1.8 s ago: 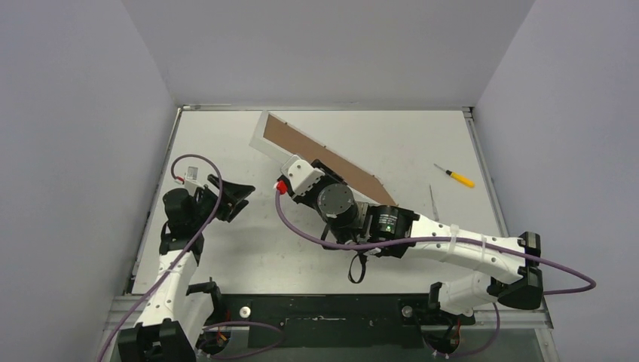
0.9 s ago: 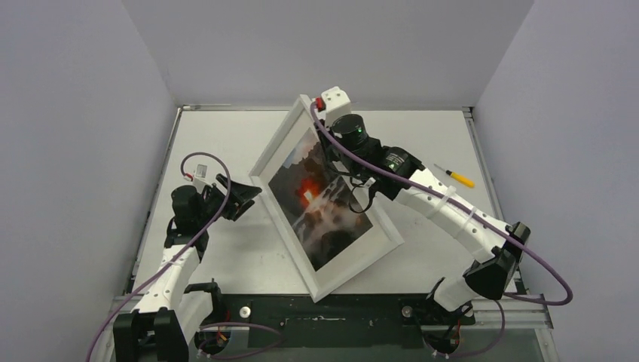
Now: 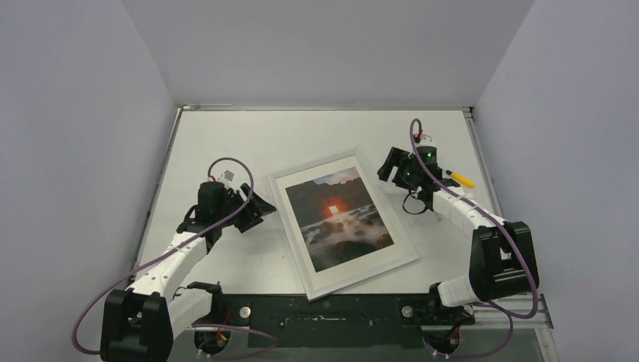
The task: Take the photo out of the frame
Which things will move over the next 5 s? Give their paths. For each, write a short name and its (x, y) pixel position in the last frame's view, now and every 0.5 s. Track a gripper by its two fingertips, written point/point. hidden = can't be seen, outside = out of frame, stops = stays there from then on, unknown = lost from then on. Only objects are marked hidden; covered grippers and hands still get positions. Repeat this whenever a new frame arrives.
white picture frame: (342, 221) (342, 221) (343, 219) (345, 210) (345, 206) (344, 206) (344, 206) (344, 206) (343, 204) stops
sunset landscape photo: (339, 218) (339, 218) (340, 216) (343, 208) (342, 204) stops
cream mat board: (340, 219) (340, 219) (341, 217) (343, 209) (342, 205) stops
robot's left gripper: (263, 218)/(274, 208) (275, 230)/(287, 224) (282, 223)/(289, 220) (286, 198)/(290, 196) (280, 192)/(291, 188) (282, 214)/(295, 212) (285, 215)/(295, 214) (289, 213)/(294, 213) (286, 207)/(292, 207) stops
robot's right gripper: (380, 172)/(402, 179) (383, 203)/(404, 209) (382, 209)/(401, 212) (381, 208)/(398, 211) (382, 211)/(404, 215) (370, 203)/(394, 203) (351, 209)/(372, 206) (348, 214)/(363, 212) (331, 214)/(333, 214) (304, 212)/(306, 212) (311, 201)/(313, 201)

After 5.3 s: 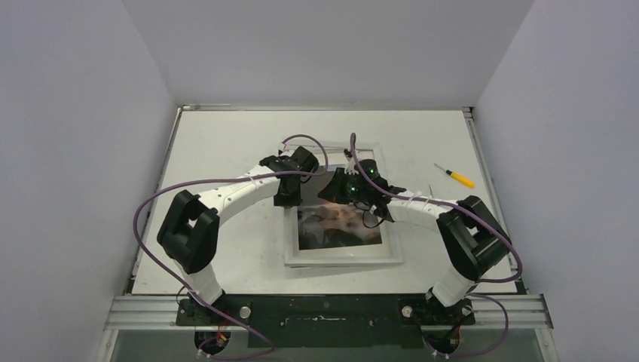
white picture frame: (339, 203) (341, 201) (343, 200) (346, 204) (343, 203) (340, 202) (334, 199) (312, 198) (289, 197) (276, 198) (271, 198)
robot's left gripper: (283, 204)/(289, 204) (286, 200)/(292, 199) (289, 198)/(295, 198) (294, 195)/(295, 195) (288, 195)/(298, 195) (281, 204)/(295, 203) (281, 204)/(292, 203) (280, 204)/(286, 203) (241, 199)/(248, 198) (218, 199)/(225, 197) (209, 195)/(236, 185)
robot's right gripper: (319, 195)/(321, 195) (339, 206)/(343, 207) (380, 181)/(402, 185) (387, 195)/(404, 198) (388, 199)/(396, 200) (387, 199)/(395, 199) (385, 192)/(392, 192) (380, 187)/(387, 186) (343, 186)/(350, 186) (319, 201)/(327, 201) (307, 198)/(331, 198)

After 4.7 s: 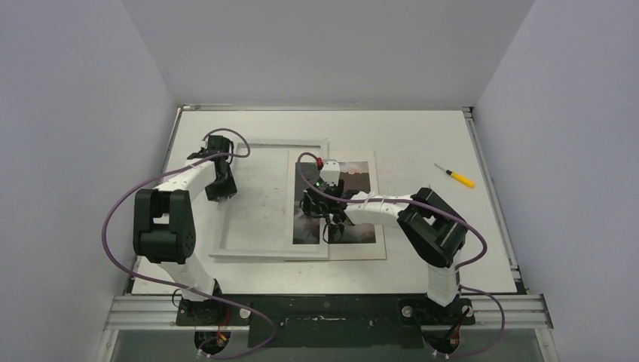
robot's left gripper: (217, 199)/(227, 197) (221, 187)/(249, 175) (232, 194)/(257, 182) (238, 211)/(260, 197) (278, 213)/(303, 212) (282, 211)/(306, 211) (278, 213)/(295, 211) (285, 221)/(292, 220) (290, 221)/(294, 220) (283, 217)/(288, 217) (284, 223)/(291, 222)
robot's right gripper: (309, 202)/(327, 202) (328, 187)/(355, 189) (380, 194)/(405, 201) (386, 206)/(411, 213) (385, 223)/(410, 233) (372, 238)/(395, 249) (372, 241)/(387, 248) stops

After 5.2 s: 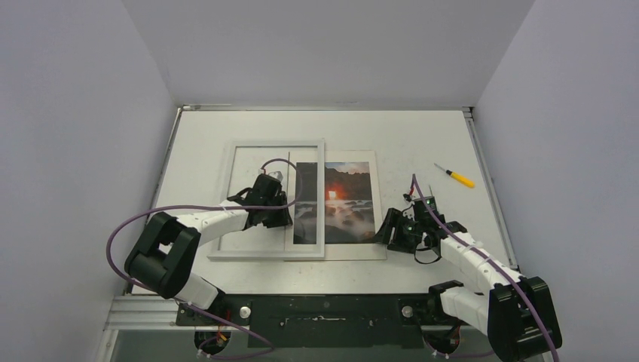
cream mat board: (334, 204) (336, 204) (336, 204) (336, 204) (336, 204) (335, 204) (334, 204) (331, 204) (327, 203) (323, 203) (313, 204)
robot's left gripper: (286, 223)/(291, 222) (288, 220)/(292, 220) (287, 222)/(292, 221) (288, 222)/(292, 222) (288, 222)/(292, 221) (288, 222)/(292, 221) (287, 222)/(291, 221) (285, 222)/(290, 221) (283, 223)/(288, 222) (278, 216)/(292, 214) (289, 218)/(307, 217)
robot's right gripper: (373, 241)/(387, 247) (371, 240)/(391, 247) (370, 239)/(389, 245) (370, 240)/(387, 246) (371, 240)/(386, 246) (370, 240)/(386, 246) (373, 241)/(383, 245) (368, 239)/(377, 243) (369, 241)/(373, 243) (365, 242)/(366, 243) (352, 241)/(354, 241)

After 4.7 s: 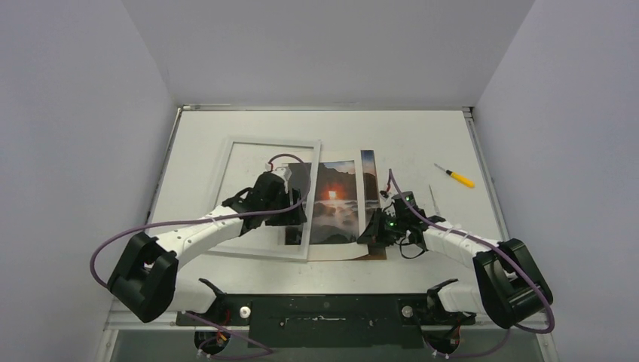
cream mat board: (321, 203) (307, 204) (302, 204) (297, 202) stops
robot's left gripper: (287, 219)/(305, 219) (293, 219)/(309, 219) (295, 216)/(300, 216) stops
robot's right gripper: (357, 242)/(359, 242) (349, 239)/(350, 240) (340, 240)/(342, 241) (329, 239)/(336, 241) (347, 223)/(367, 229) (369, 236)/(391, 244) (367, 241)/(386, 248) (367, 243)/(384, 249) (366, 243)/(382, 249) (359, 237)/(375, 243) (358, 237)/(373, 243)

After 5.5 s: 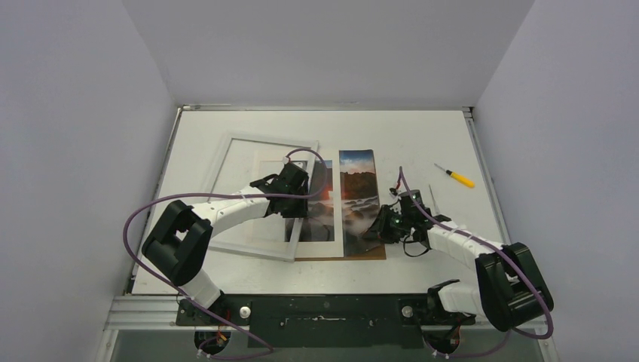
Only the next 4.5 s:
white picture frame: (258, 195) (259, 195) (261, 194) (260, 195) (260, 195) (264, 195) (289, 196) (303, 199) (310, 201) (310, 201)
sunset landscape photo: (334, 203) (345, 199) (355, 194) (394, 180) (436, 162) (454, 169) (449, 169) (441, 165) (441, 165) (435, 168)
cream mat board: (297, 202) (298, 201) (300, 199) (300, 200) (300, 200) (300, 200) (300, 200) (305, 201) stops
robot's left gripper: (300, 215)/(308, 215) (307, 213)/(314, 213) (306, 209)/(314, 209) (291, 203)/(308, 201) (299, 213)/(311, 213) (304, 214)/(310, 214) (330, 210)/(336, 210) (352, 211)/(358, 210) (355, 210)/(373, 206) (274, 190)/(300, 178)
robot's right gripper: (364, 236)/(366, 237) (367, 221)/(369, 221) (386, 207)/(388, 207) (419, 174)/(421, 175) (447, 166)/(450, 167) (450, 164)/(452, 165) (448, 167)/(451, 168) (448, 167)/(451, 168) (448, 167)/(451, 168) (438, 157)/(441, 158)

